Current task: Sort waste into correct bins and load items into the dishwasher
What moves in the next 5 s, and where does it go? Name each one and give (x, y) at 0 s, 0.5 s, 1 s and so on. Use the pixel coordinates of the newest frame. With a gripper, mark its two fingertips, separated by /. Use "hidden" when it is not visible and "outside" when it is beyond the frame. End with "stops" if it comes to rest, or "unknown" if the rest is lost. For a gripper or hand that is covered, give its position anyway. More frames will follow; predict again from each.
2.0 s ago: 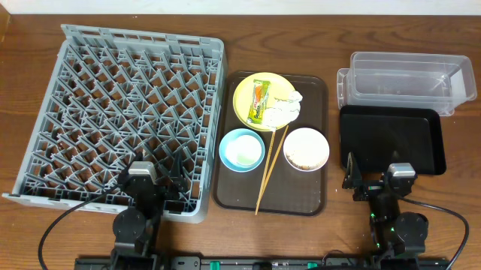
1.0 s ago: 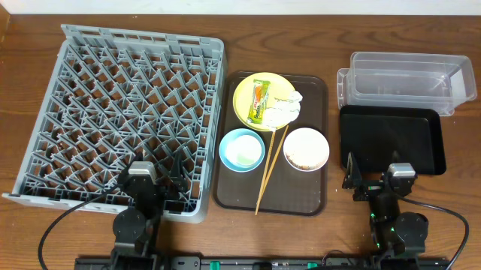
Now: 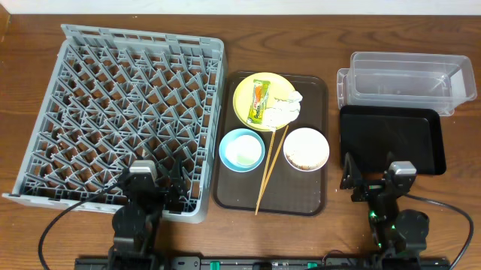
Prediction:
crumpled white napkin: (283, 111) (283, 111) (283, 111) (283, 111) (283, 111) (311, 103) (373, 87) (387, 93) (389, 94) (389, 94) hidden
green and yellow snack wrapper: (259, 101) (259, 101) (259, 101) (259, 101) (259, 102) (259, 102) (259, 102) (259, 102) (259, 102) (279, 91) (328, 65)
right gripper: (347, 154)/(391, 152) (335, 137)/(358, 122) (313, 115)/(320, 98) (285, 113)/(292, 95) (275, 116)/(283, 104) (304, 104)/(307, 99) (361, 84)/(364, 79) (340, 72)/(349, 57) (276, 92)/(283, 80) (270, 96)/(282, 92) (314, 79)/(321, 74)

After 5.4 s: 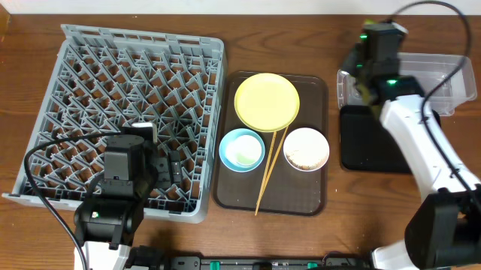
green and yellow snack wrapper: (367, 43) hidden hidden (380, 83) stops
pale pink bowl: (306, 149) (306, 149) (306, 149) (306, 149) (306, 149) (306, 148) (308, 143) (325, 135) (356, 134) (363, 141) (380, 137)
rice and food scraps: (305, 155) (305, 155) (305, 155) (305, 155) hidden hidden hidden hidden hidden (369, 149) (382, 153)
right gripper: (349, 65)/(352, 60) (376, 70)/(387, 56) (342, 109)/(349, 90) (295, 152)/(306, 137) (291, 165)/(301, 156) (295, 164)/(298, 160) (295, 160)/(298, 156) (310, 147)/(313, 143) (341, 130)/(343, 127) (359, 132)/(361, 128) (384, 128)/(386, 124)

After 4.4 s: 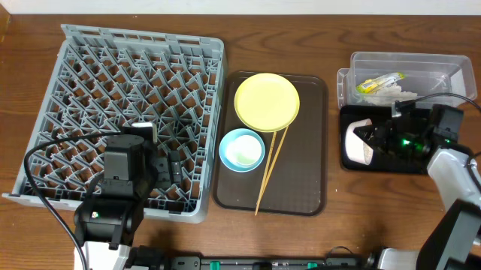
pale pink bowl: (360, 142) (377, 137) (400, 133) (403, 127) (365, 109) (314, 85) (283, 75) (274, 83) hidden hidden (265, 98)
rice and food scraps: (367, 149) (379, 152) (391, 152) (399, 149) stops
right gripper: (354, 133)/(356, 129) (379, 128)/(381, 125) (408, 125)/(411, 121) (414, 118)/(417, 115) (373, 104)/(376, 103) (317, 86)/(320, 89) (278, 76)/(281, 78) (259, 98)/(263, 94) (254, 117)/(259, 112) (255, 133)/(260, 129) (256, 149)/(261, 146)

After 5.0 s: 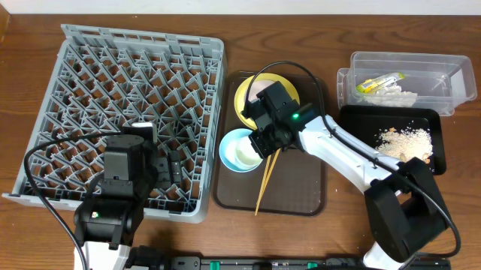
white cup: (247, 151) (268, 121) (274, 108) (275, 104) (269, 111) (260, 109) (243, 102) (225, 95) (180, 117) (137, 149) (144, 170)
left gripper: (138, 164)/(177, 164) (149, 143)/(188, 143) (220, 125)/(238, 123) (268, 117)/(273, 114) (275, 120)/(281, 117) (268, 116)/(274, 113) (250, 108)/(255, 104) (231, 100)/(234, 96) (172, 113)/(190, 119) (129, 137)/(148, 156) (135, 156)/(156, 167)
right gripper: (256, 149)/(261, 146) (280, 121)/(283, 118) (287, 104)/(289, 105) (289, 97)/(290, 101) (282, 102)/(285, 106) (283, 103)/(286, 108) (292, 107)/(296, 110) (300, 110)/(305, 113) (306, 113)/(311, 113) (312, 117)/(318, 112) (313, 118)/(319, 112)

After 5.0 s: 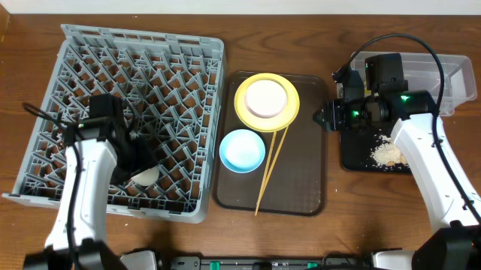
left gripper: (135, 156)/(156, 167) (161, 147)/(181, 159) (187, 138)/(206, 151) (222, 138)/(245, 151) (248, 154)/(268, 165) (247, 152)/(266, 162) (220, 127)/(239, 139) (232, 132)/(249, 144) (253, 140)/(265, 151) (261, 133)/(275, 145) (254, 137)/(271, 148)
right gripper: (313, 118)/(319, 112) (318, 121)/(324, 111) (324, 124)/(330, 110) (332, 128)/(337, 110) (336, 129)/(341, 110) stops

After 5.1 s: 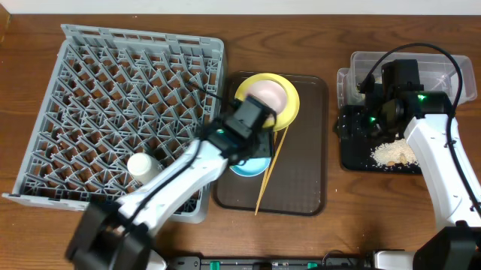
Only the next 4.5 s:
light blue bowl: (249, 155) (249, 155) (249, 155) (247, 156) (221, 121) (190, 105) (169, 102) (155, 109) (148, 114) (148, 125)
left gripper: (252, 138)/(269, 149) (254, 150)/(271, 159) (262, 157)/(268, 160) (262, 158)/(267, 160) (235, 128)/(240, 130) (200, 104)/(204, 102) (168, 95)/(172, 93) (149, 97)/(152, 94) (137, 103)/(141, 100) (131, 111)/(137, 103)

